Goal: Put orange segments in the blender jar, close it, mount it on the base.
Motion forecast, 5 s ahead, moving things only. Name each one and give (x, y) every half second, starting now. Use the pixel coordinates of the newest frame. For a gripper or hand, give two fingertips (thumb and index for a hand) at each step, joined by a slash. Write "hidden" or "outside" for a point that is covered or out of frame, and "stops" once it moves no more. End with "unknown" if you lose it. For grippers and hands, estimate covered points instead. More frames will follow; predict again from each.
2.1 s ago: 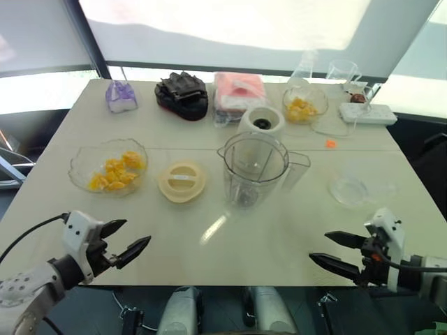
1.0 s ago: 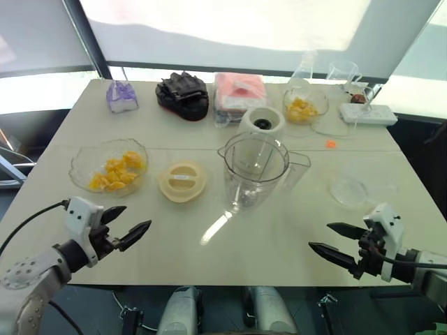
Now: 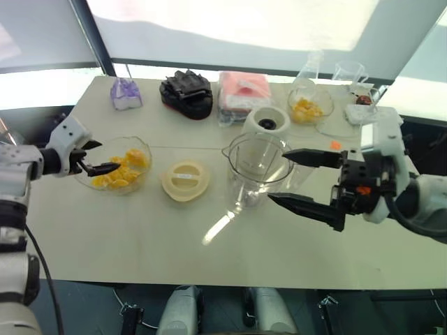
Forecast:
orange segment: (126, 177) (126, 177) (126, 177) (126, 177) (126, 177) (126, 177) (126, 177) (126, 177) (127, 173) (129, 167) (125, 154)
green towel: hidden hidden hidden (438, 89) (390, 142) (387, 143) stops
left gripper: (102, 144)/(121, 165) (117, 146)/(129, 169) (121, 156)/(131, 176) (126, 163)/(131, 179) (125, 160)/(129, 168) (126, 157)/(130, 165) (129, 156)/(134, 171) (129, 166)/(129, 181) (129, 167)/(130, 178) (130, 165)/(132, 171) (123, 158)/(126, 161)
right gripper: (281, 155)/(267, 195) (279, 157)/(259, 193) (281, 157)/(261, 192) (284, 158)/(262, 191) (273, 167)/(252, 200) (264, 172)/(243, 205) (263, 172)/(241, 204) (267, 173)/(244, 206) (267, 173)/(241, 206) (263, 171)/(238, 204) (258, 169)/(234, 202)
human hand: outside outside outside outside (398, 126)/(387, 120) (391, 116)/(381, 111) (393, 115)/(381, 110) outside outside outside outside

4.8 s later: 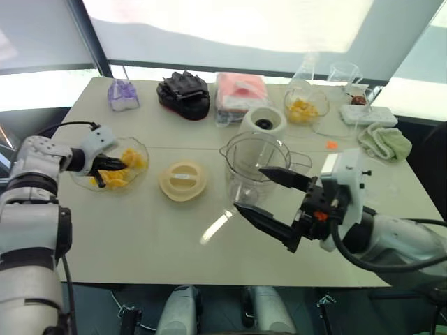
orange segment: (127, 161) (122, 144) (146, 115) (226, 117) (256, 160) (258, 187) (255, 190) (254, 193) (254, 193) (252, 193) (249, 193)
clear plastic measuring cup: (365, 182) (365, 182) (365, 182) (362, 181) (362, 182) (363, 182) (358, 179) (353, 177) (355, 178) (352, 176) (349, 172)
beige blender lid: (184, 181) (184, 181) (184, 181) (184, 181) (184, 181) (184, 181) (181, 181) (179, 182) (178, 184) (176, 184) (174, 185)
green towel: (386, 143) (386, 143) (387, 144) (384, 142) (384, 142) (385, 142) (380, 140) (375, 138) (378, 138) (374, 136) (369, 134)
left gripper: (125, 163)/(128, 167) (121, 149)/(124, 153) (145, 123)/(147, 127) (219, 123)/(221, 129) (256, 136)/(253, 152) (265, 117)/(260, 150) (227, 96)/(237, 122) (242, 147)/(254, 180) (229, 155)/(239, 188) (225, 155)/(237, 187) (223, 154)/(236, 186)
right gripper: (258, 170)/(233, 203) (256, 169)/(235, 201) (274, 174)/(254, 201) (289, 171)/(266, 196) (294, 167)/(267, 192) (299, 171)/(270, 193) (373, 191)/(337, 198) (409, 208)/(377, 204) (404, 200)/(370, 197) (401, 191)/(368, 190) (398, 184)/(367, 184)

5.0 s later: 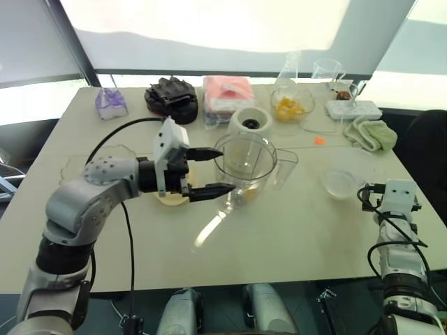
clear plastic measuring cup: (349, 172) (349, 172) (348, 172) (344, 168) (342, 166) (342, 166) (343, 167) (342, 169) (338, 172) (336, 168) (336, 168)
left gripper: (223, 154)/(236, 186) (222, 154)/(234, 187) (222, 155)/(235, 187) (220, 157)/(234, 189) (219, 158)/(233, 189) (218, 159)/(232, 191) (218, 162)/(232, 194) (220, 163)/(234, 196) (223, 165)/(235, 198) stops
right gripper: (398, 184)/(367, 184) (399, 185)/(368, 186) (394, 178)/(364, 180) (390, 175)/(358, 178) (383, 174)/(355, 176) (376, 172)/(360, 173) (370, 173)/(363, 173) (370, 177)/(362, 177) (369, 183)/(361, 182) (378, 181)/(349, 178) (387, 178)/(356, 177)

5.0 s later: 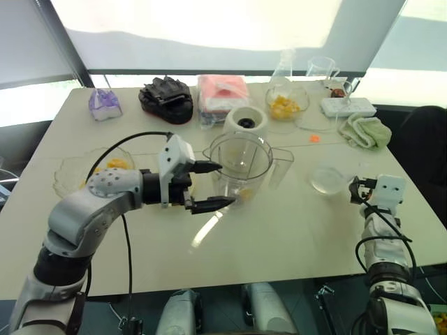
clear plastic measuring cup: (336, 168) (335, 168) (337, 168) (336, 166) (340, 150) (340, 120) (323, 101) (303, 99) (287, 107) (279, 112) (278, 114)
left gripper: (223, 167)/(236, 200) (220, 169)/(233, 202) (219, 171)/(231, 204) (218, 172)/(229, 206) (216, 173)/(228, 206) (203, 160)/(216, 191) (198, 158)/(212, 188) stops
right gripper: (387, 178)/(356, 177) (382, 174)/(354, 174) (370, 172)/(357, 173) (365, 171)/(360, 171) (370, 158)/(365, 158) (375, 123)/(370, 124) (359, 100)/(354, 102) (335, 87)/(331, 91) (315, 85)/(312, 89) (305, 83)/(302, 87) (302, 81)/(299, 86)

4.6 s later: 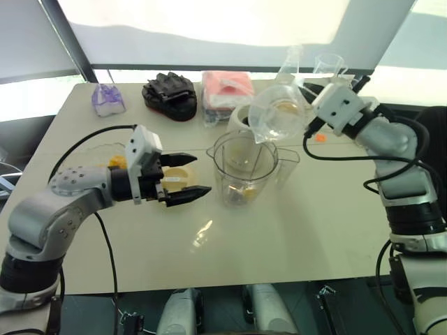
clear plastic measuring cup: (278, 113) (277, 114) (277, 115) (277, 116) (279, 114) (277, 112) (321, 73) (369, 106) (379, 154) (377, 169) (372, 175)
left gripper: (198, 158)/(212, 188) (198, 158)/(212, 188) (198, 158)/(212, 188) (198, 158)/(212, 188) (199, 156)/(213, 186) (199, 156)/(213, 186) (205, 143)/(219, 175) (207, 143)/(220, 175) (211, 146)/(224, 178) stops
right gripper: (304, 82)/(300, 87) (302, 81)/(299, 86) (299, 79)/(297, 85) (298, 78)/(295, 84) (301, 75)/(299, 82) (302, 75)/(300, 82) (357, 64)/(353, 69) (405, 114)/(399, 117) (413, 161)/(409, 162) (405, 177)/(400, 177) (397, 184)/(389, 182)

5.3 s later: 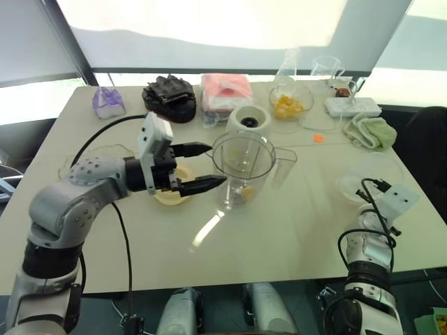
orange segment: (249, 193) (249, 193) (249, 193) (249, 193) (256, 195) stops
clear plastic measuring cup: (369, 177) (365, 176) (363, 175) (363, 175) (372, 183) (377, 187) (375, 184) (374, 183) stops
beige blender lid: (173, 184) (173, 184) (173, 184) (173, 184) (180, 182) (185, 181) (185, 181) (185, 177) (182, 157) (180, 137) (224, 108)
green towel: (369, 131) (371, 132) (372, 132) (372, 132) (383, 137) (391, 140) (388, 140) (386, 141) stops
left gripper: (212, 148)/(227, 178) (213, 149)/(228, 179) (208, 150)/(222, 180) (180, 140)/(192, 168) (177, 145)/(183, 172) (183, 156)/(182, 182) (190, 167)/(187, 192) (194, 169)/(193, 191) (190, 148)/(191, 164) (187, 127)/(190, 137) (233, 94)/(235, 109)
right gripper: (396, 186)/(382, 182) (399, 193)/(375, 187) (412, 211)/(380, 205) (388, 198)/(344, 204) (357, 170)/(321, 195) (339, 154)/(312, 191) (336, 161)/(307, 196) (329, 169)/(301, 203) (323, 183)/(297, 214) (317, 198)/(293, 225) (315, 189)/(290, 212)

